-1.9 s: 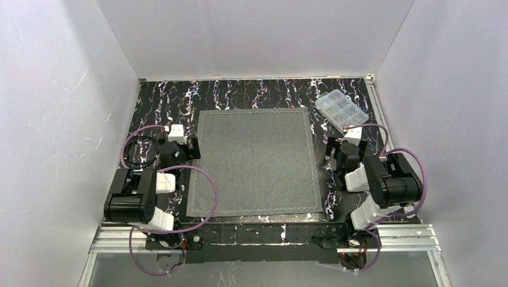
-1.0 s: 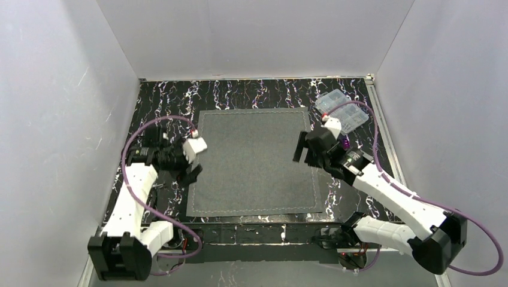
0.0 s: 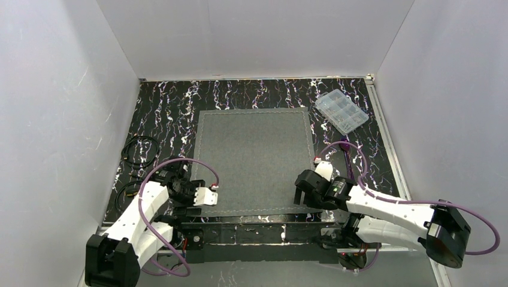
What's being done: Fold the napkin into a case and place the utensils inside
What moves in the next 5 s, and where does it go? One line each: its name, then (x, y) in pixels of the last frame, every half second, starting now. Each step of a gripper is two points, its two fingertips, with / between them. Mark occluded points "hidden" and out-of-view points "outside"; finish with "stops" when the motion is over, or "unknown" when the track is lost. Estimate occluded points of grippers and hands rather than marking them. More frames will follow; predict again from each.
grey cloth napkin: (254, 163) (254, 163) (254, 163) (254, 163) (254, 160) (254, 157) (254, 151) (254, 144) (254, 138) (254, 136) (254, 134)
robot's left gripper: (192, 196)/(190, 212) (194, 201)/(194, 204) (194, 195)/(193, 204) (192, 208)/(189, 215) (192, 207)/(190, 209) (201, 180)/(201, 181) (197, 186)/(197, 188) (199, 158)/(199, 159) (200, 131)/(200, 132) (198, 124)/(199, 125) (199, 120)/(199, 121)
robot's right gripper: (297, 200)/(317, 203) (300, 198)/(321, 202) (305, 203)/(324, 208) (313, 203)/(316, 204) (311, 197)/(312, 197) (311, 184)/(311, 184) (316, 177)/(316, 177) (315, 155)/(315, 155) (307, 135)/(308, 135) (307, 125)/(307, 125) (305, 122)/(305, 122)

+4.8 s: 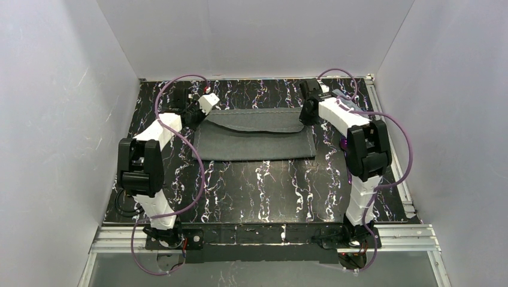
robot's left gripper: (199, 122)/(200, 123) (197, 118)/(198, 119) (192, 115)/(198, 120) (191, 115)/(198, 121) (192, 137)/(198, 142) (191, 140)/(196, 144) (191, 140)/(196, 143) (191, 138)/(196, 142) (195, 127)/(199, 129) stops
robot's right gripper: (306, 124)/(306, 124) (304, 113)/(304, 113) (295, 113)/(313, 118) (299, 108)/(315, 112) (301, 116)/(309, 118) (300, 114)/(306, 115) (301, 112)/(302, 112) (298, 110)/(307, 113) (301, 110)/(307, 112) stops

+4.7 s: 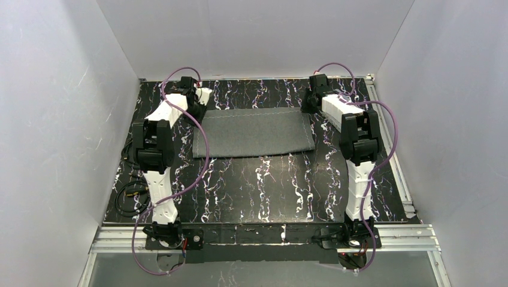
robot's left gripper: (196, 126)/(200, 127) (194, 120)/(198, 122) (194, 121)/(200, 123) (192, 119)/(198, 120) (198, 119)/(199, 120) (200, 118)/(201, 118) stops
robot's right gripper: (304, 111)/(304, 111) (301, 109)/(309, 111) (300, 109)/(307, 111) (299, 109)/(305, 111) (302, 110)/(302, 110) (304, 112)/(309, 114) (307, 112)/(314, 114) (304, 105)/(310, 107) (302, 108)/(307, 109) (303, 109)/(303, 109) (307, 108)/(307, 108)

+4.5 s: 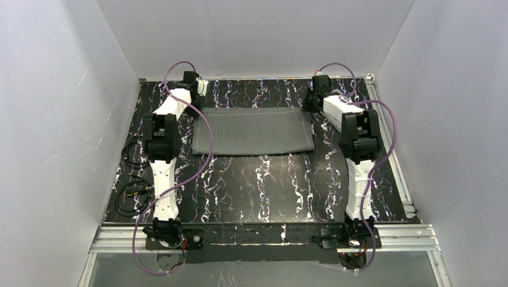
robot's left gripper: (197, 117)/(198, 117) (200, 115)/(200, 116) (199, 112)/(201, 113) (192, 111)/(206, 116) (207, 128)/(220, 135) (225, 142)/(232, 144) (224, 150)/(230, 153) (222, 150)/(227, 152) stops
robot's right gripper: (303, 109)/(303, 109) (307, 108)/(307, 108) (308, 108)/(308, 108) (302, 108)/(314, 111) (291, 104)/(296, 106) (263, 149)/(264, 149) (259, 157)/(259, 157) (265, 156)/(265, 156) (276, 160)/(276, 160) (289, 157)/(289, 157) (292, 152)/(292, 152)

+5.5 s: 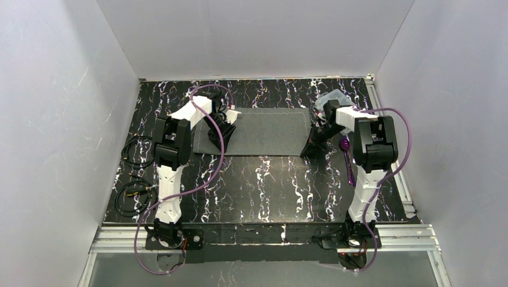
robot's left gripper: (221, 150)/(225, 152) (221, 150)/(225, 152) (218, 141)/(226, 146) (242, 149)/(246, 150) (236, 154)/(238, 154) (225, 154)/(227, 154) (214, 154)/(216, 153) (197, 156)/(199, 155) (189, 155)/(191, 155) (201, 139)/(208, 141) (195, 140)/(200, 142)
robot's right gripper: (302, 155)/(302, 155) (307, 155)/(307, 155) (295, 134)/(297, 135) (281, 148)/(281, 148) (281, 148)/(281, 148) (282, 148)/(282, 148) (284, 148)/(284, 148) (287, 149)/(287, 149) (287, 149)/(287, 149) (294, 122)/(304, 128) (309, 151)/(321, 158)

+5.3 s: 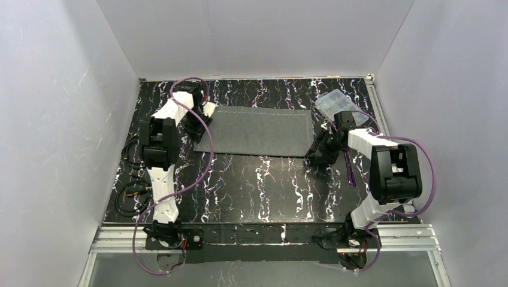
grey cloth napkin: (254, 131) (253, 131) (253, 130) (249, 130) (239, 130) (235, 130) (235, 130) (237, 131) (252, 132) (246, 135) (243, 137)
robot's left gripper: (195, 140)/(199, 142) (197, 142)/(201, 144) (199, 144)/(202, 146) (201, 146)/(204, 148) (202, 148)/(205, 149) (199, 147)/(202, 148) (191, 141)/(195, 142) (198, 146)/(201, 147) (209, 155)/(213, 156) (203, 146)/(211, 147) (195, 142)/(205, 143)
robot's right gripper: (306, 155)/(317, 162) (306, 151)/(312, 157) (312, 152)/(313, 152) (294, 124)/(294, 124) (252, 132)/(252, 132) (232, 133)/(232, 133) (236, 137)/(236, 137) (255, 133)/(255, 133) (294, 128)/(294, 128) (268, 121)/(268, 121) (245, 135)/(245, 135)

